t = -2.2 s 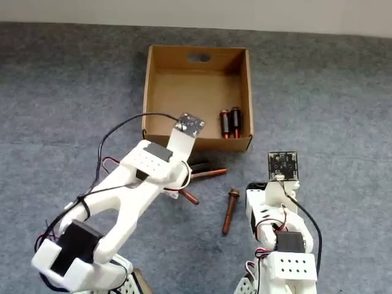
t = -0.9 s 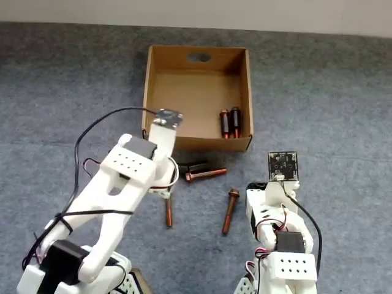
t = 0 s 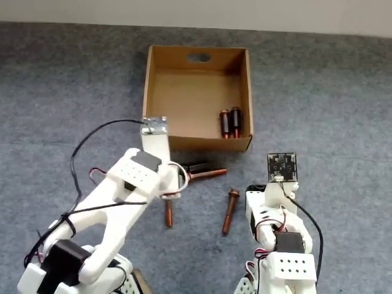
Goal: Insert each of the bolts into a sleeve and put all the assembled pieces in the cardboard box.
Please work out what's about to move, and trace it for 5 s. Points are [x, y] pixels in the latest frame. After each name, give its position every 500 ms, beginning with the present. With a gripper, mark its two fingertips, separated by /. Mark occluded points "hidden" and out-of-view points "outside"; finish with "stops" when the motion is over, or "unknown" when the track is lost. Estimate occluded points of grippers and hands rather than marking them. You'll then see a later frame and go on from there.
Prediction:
copper bolt: [168, 204] [168, 204] [158, 202] [148, 201] [141, 201] [137, 200] [136, 198] hidden hidden [156, 127] [187, 120]
black sleeve: [258, 191] [258, 191] [258, 191] [258, 191] [258, 191] [258, 191] [256, 187] [247, 170] [239, 159] [232, 148] [227, 142]
left gripper: [156, 190]/[173, 190] [162, 192]/[172, 192] [153, 190]/[161, 189] [145, 189]/[153, 189] [143, 189]/[149, 192] [141, 188]/[147, 192] [138, 183]/[144, 187] [128, 167]/[137, 171] [133, 146]/[146, 146] [137, 124]/[155, 121] [178, 111]/[193, 110]
right gripper: [251, 187]/[265, 187] [251, 187]/[265, 187] [251, 187]/[265, 187] [251, 187]/[265, 187] [251, 187]/[265, 187] [251, 187]/[265, 187] [249, 183]/[263, 183] [238, 167]/[254, 165] [230, 156]/[247, 153] [222, 145]/[239, 140] [217, 139]/[234, 134]

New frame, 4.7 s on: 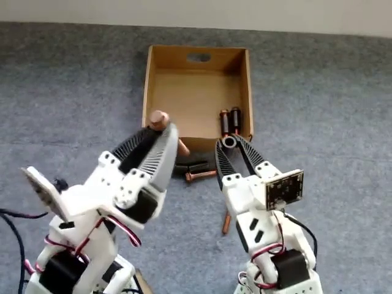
copper bolt: [169, 132] [199, 111] [232, 115] [232, 115] [231, 114] [229, 118] [226, 125] [219, 139] [218, 142] [224, 144] [227, 151]
left gripper: [153, 126]/[172, 123] [195, 101]/[208, 101] [232, 102]/[244, 105] [232, 102]/[244, 106] [230, 101]/[243, 105] [227, 105]/[238, 109] [223, 114]/[236, 117] [214, 125]/[227, 130] [212, 128]/[226, 132] [220, 132]/[233, 136] [221, 137]/[240, 146]
right gripper: [219, 141]/[236, 135] [216, 138]/[232, 133] [216, 138]/[232, 133] [215, 139]/[231, 134] [214, 140]/[231, 134] [214, 140]/[231, 135] [214, 140]/[230, 135] [211, 142]/[227, 137] [211, 143]/[227, 138] [215, 141]/[232, 137] [218, 141]/[235, 136]

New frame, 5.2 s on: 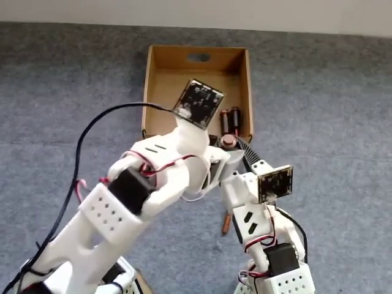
copper bolt: [227, 154] [227, 154] [232, 164] [227, 145] [214, 109] [208, 111] [210, 120] [213, 124] stops
black sleeve: hidden [228, 149] [232, 161] [231, 148] hidden [208, 107] [210, 118] [213, 122] stops
left gripper: [219, 138]/[243, 151] [123, 117]/[136, 117] [86, 169]/[94, 169] [93, 172]/[100, 175] [100, 175]/[107, 178] stops
right gripper: [218, 142]/[236, 136] [218, 142]/[236, 137] [223, 154]/[241, 151] [219, 137]/[237, 134] [208, 105]/[221, 104] [203, 107]/[215, 106] [204, 117]/[216, 116] [206, 123]/[218, 121] [206, 122]/[219, 120] [206, 113]/[220, 112] [214, 110]/[229, 108]

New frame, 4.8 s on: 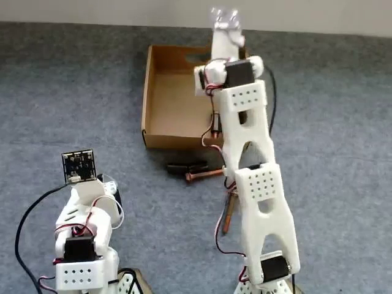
copper bolt: [206, 175] [206, 175] [206, 175] hidden hidden hidden hidden hidden hidden [209, 185] [209, 185]
right gripper: [207, 101]/[222, 100] [224, 123]/[239, 121] [225, 164]/[240, 162] [215, 179]/[230, 175] [198, 177]/[211, 170] [181, 176]/[193, 165] [176, 176]/[187, 164] [177, 175]/[185, 165] [208, 177]/[217, 171] [257, 182]/[269, 181] [265, 190]/[277, 190]

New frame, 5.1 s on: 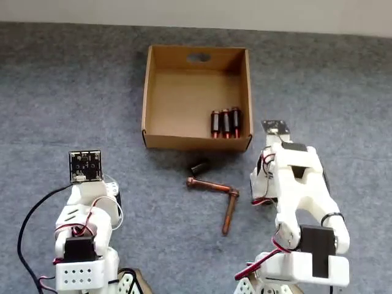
copper bolt: [209, 185] [209, 185] [209, 185] [209, 185] [209, 185] [209, 185] [209, 185] [209, 185] [209, 185] [208, 184] [203, 179]
left gripper: [99, 176]/[105, 178] [99, 176]/[105, 178] [98, 174]/[105, 176] [98, 173]/[104, 175] [93, 165]/[99, 166] [109, 162]/[115, 165] [146, 171]/[154, 175] [177, 177]/[187, 182] [191, 179]/[201, 186] [194, 180]/[201, 185] [189, 173]/[194, 175]
right gripper: [265, 192]/[277, 191] [265, 193]/[277, 190] [259, 190]/[273, 188] [254, 186]/[269, 186] [250, 184]/[266, 184] [253, 182]/[270, 184] stops

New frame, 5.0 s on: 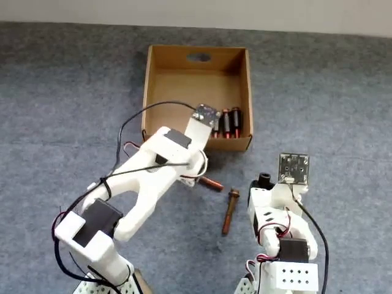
copper bolt: [203, 179] [186, 193] [179, 193] [179, 193] [179, 193] [171, 195] [155, 196] [149, 196] [149, 195] [148, 187] [145, 152]
black sleeve: [264, 181] [264, 181] [264, 181] [264, 181] [264, 181] [264, 181] [264, 181] [264, 181] [264, 181] [257, 178] [220, 159]
left gripper: [189, 173]/[194, 175] [177, 182]/[184, 179] [163, 173]/[179, 178] [159, 182]/[180, 176] [171, 183]/[181, 181] [166, 183]/[173, 182] [156, 184]/[163, 186] [153, 183]/[159, 187] [153, 183]/[159, 186] [150, 175]/[158, 179] [140, 141]/[153, 144]
right gripper: [255, 182]/[271, 184] [255, 182]/[271, 184] [255, 182]/[271, 184] [255, 182]/[271, 184] [255, 182]/[271, 184] [255, 182]/[271, 184] [255, 182]/[271, 184] [255, 182]/[271, 184] [255, 182]/[271, 184] [247, 178]/[264, 180] [211, 160]/[228, 157]

